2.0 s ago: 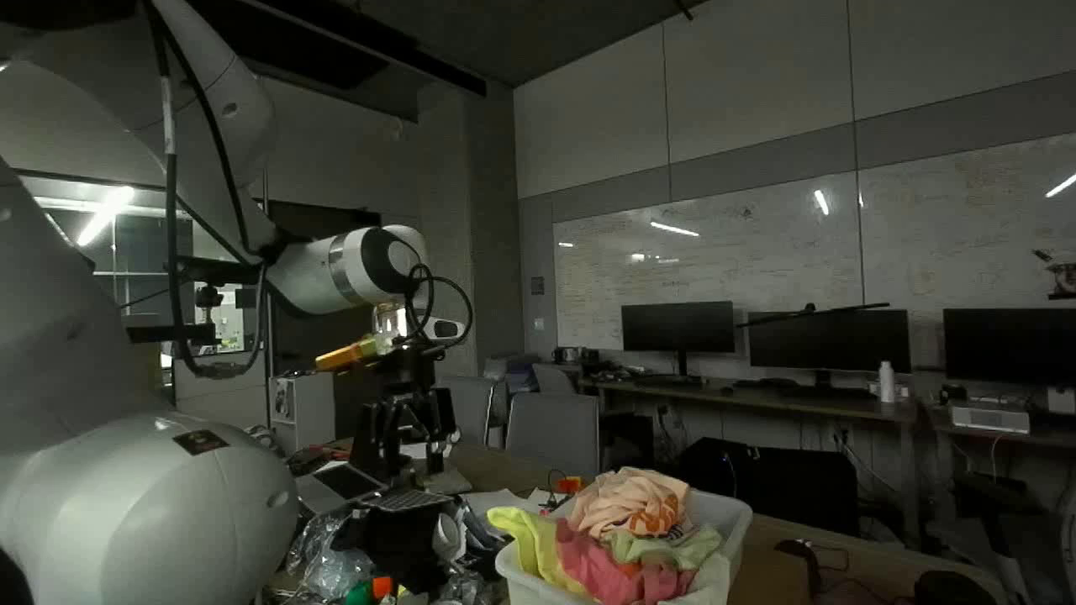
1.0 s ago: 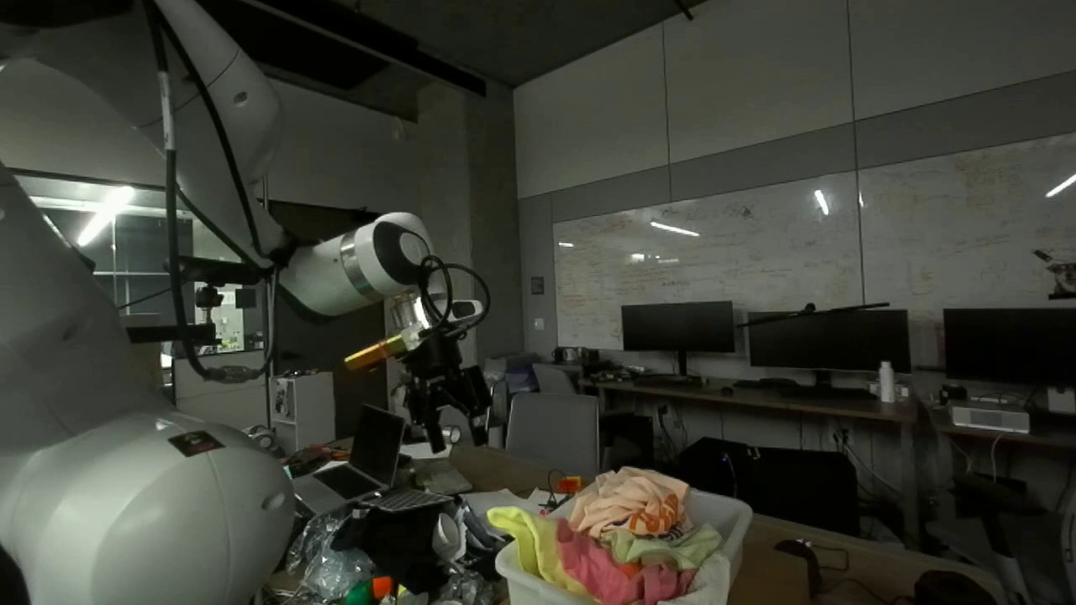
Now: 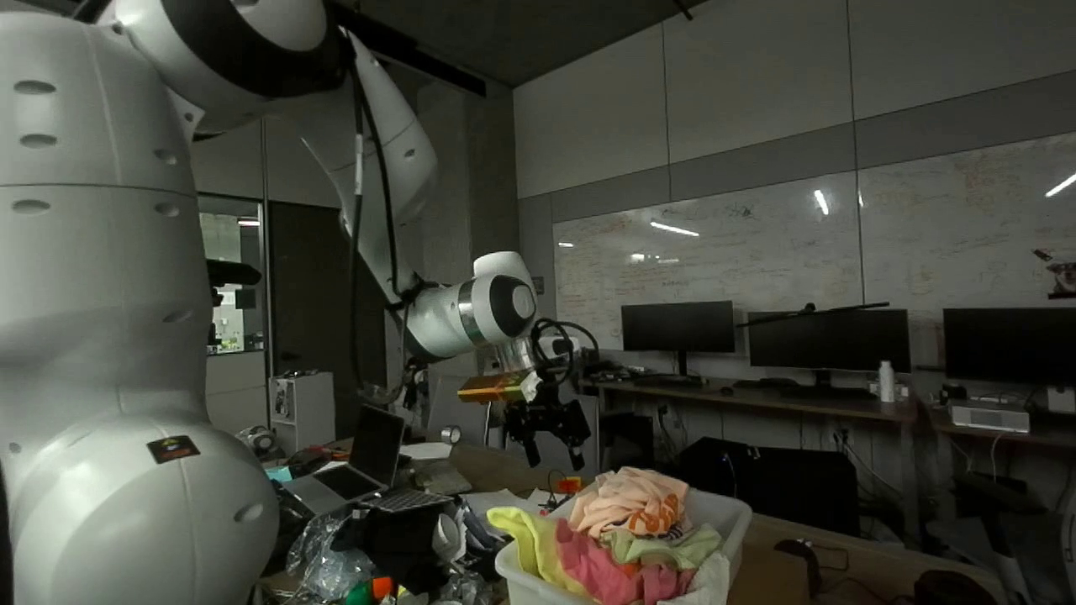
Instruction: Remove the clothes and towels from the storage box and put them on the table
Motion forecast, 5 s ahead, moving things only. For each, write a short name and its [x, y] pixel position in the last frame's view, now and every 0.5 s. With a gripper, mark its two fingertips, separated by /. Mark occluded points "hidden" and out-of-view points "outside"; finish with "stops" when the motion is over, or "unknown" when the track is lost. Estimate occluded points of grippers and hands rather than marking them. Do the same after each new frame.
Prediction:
peach printed t-shirt: [630, 508] [630, 508] [630, 508] [630, 508] [630, 509] [630, 506] [622, 471] [569, 439] [515, 425] [485, 461] [472, 479]
gripper: [578, 465]/[536, 463] [616, 494]/[575, 493] [631, 504]/[590, 502] [642, 502]/[607, 501] [634, 510]/[621, 510] [621, 486]/[619, 485] [592, 401]/[591, 400] [546, 306]/[545, 305] [485, 255]/[484, 254] [441, 316]/[440, 316] [409, 351]/[408, 351]

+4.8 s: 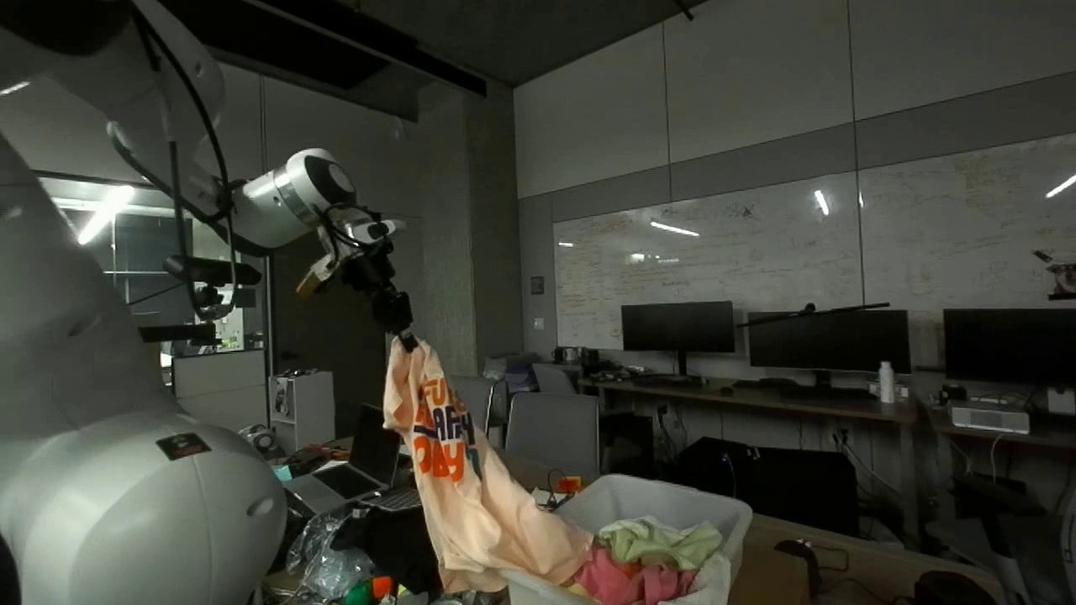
peach printed t-shirt: [471, 486] [474, 468] [457, 445] [426, 437] [432, 510] [439, 573] stops
gripper: [416, 347]/[415, 347] [416, 343]/[415, 343] [431, 325]/[430, 325] [431, 324]/[430, 323] [440, 349]/[431, 349] [468, 390]/[456, 397] [519, 464]/[500, 457] [555, 523]/[532, 505] [586, 540]/[567, 518] [602, 553]/[588, 529] [605, 546]/[597, 524]

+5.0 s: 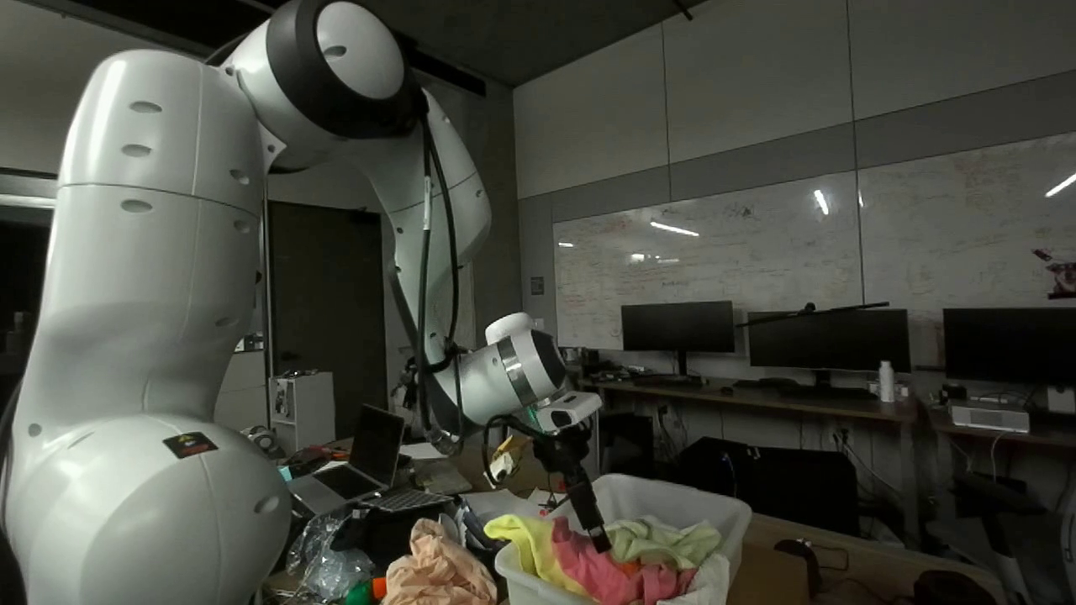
pale green towel: [659, 544] [658, 543] [657, 542] [638, 528] [585, 488] [531, 449] [492, 436] [475, 462] [442, 482] [448, 514] [449, 531]
gripper: [605, 546]/[597, 524] [605, 547]/[603, 537] [605, 543]/[605, 542] [607, 475]/[608, 474] [576, 367]/[576, 366] [536, 276]/[536, 276] [500, 244]/[500, 244] [454, 308]/[454, 308] [440, 331]/[440, 331] [428, 348]/[425, 345] [457, 381]/[441, 381]

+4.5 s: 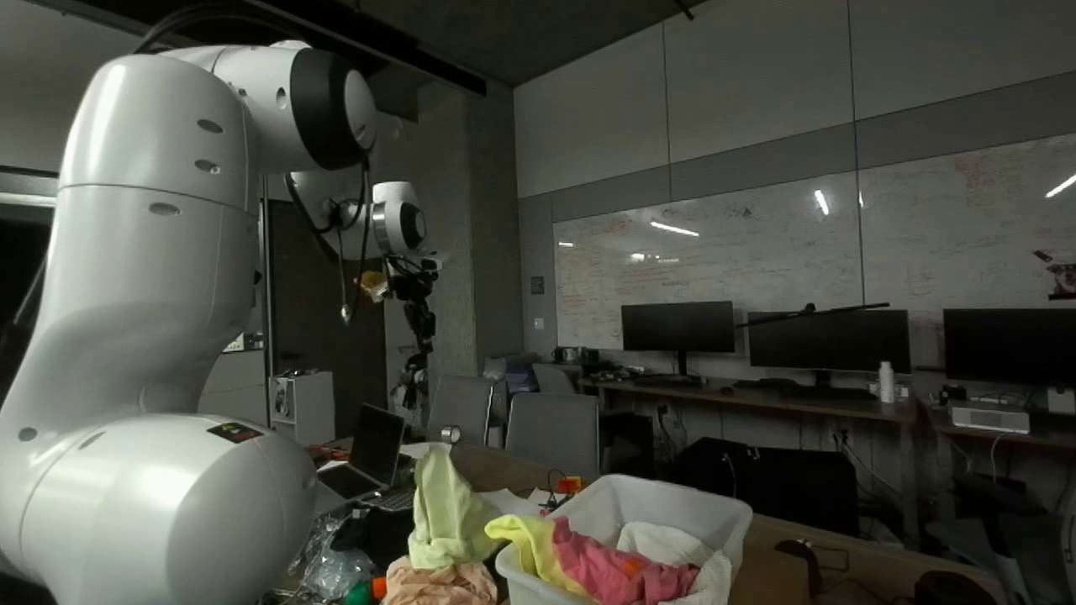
pale green towel: [449, 516] [450, 532] [450, 547] [451, 560] stops
pink shirt: [617, 573] [617, 573] [617, 573] [617, 573] [617, 573] [617, 573] [617, 573] [618, 575] [619, 576] [621, 575] [627, 547]
yellow towel: [536, 551] [536, 551] [536, 551] [536, 551] [536, 551] [536, 551] [536, 551] [537, 551] [538, 551] [541, 550] [557, 545]
gripper: [429, 350]/[425, 347] [461, 383]/[444, 384] [517, 440]/[496, 439] [562, 505]/[543, 491] [588, 540]/[570, 515] [606, 558]/[588, 528] [617, 571]/[600, 543] [614, 572]/[598, 545] [613, 572]/[605, 558] [611, 567]/[609, 564] [613, 524]/[612, 521]

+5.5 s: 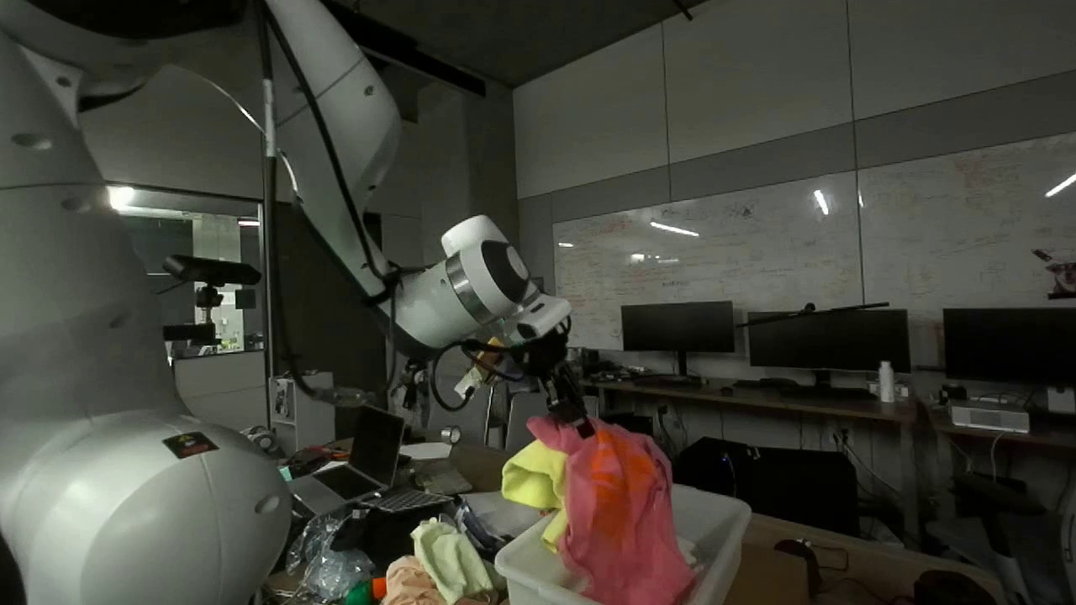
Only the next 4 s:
pink shirt: [617, 508] [570, 488] [524, 468] [478, 448] [436, 456] [416, 521] [425, 586] stops
yellow towel: [546, 486] [497, 466] [448, 445] [405, 428] [388, 456] [390, 513] hidden hidden hidden
white towel: [654, 555] [619, 545] [583, 536] [528, 520] [432, 522] [366, 551] hidden hidden hidden
gripper: [591, 435]/[591, 431] [553, 383]/[554, 380] [502, 384]/[502, 382] [447, 380]/[446, 377] [416, 376]/[413, 373] [420, 394]/[402, 386] [468, 420]/[435, 416] [468, 462]/[436, 461] [485, 473]/[461, 462]

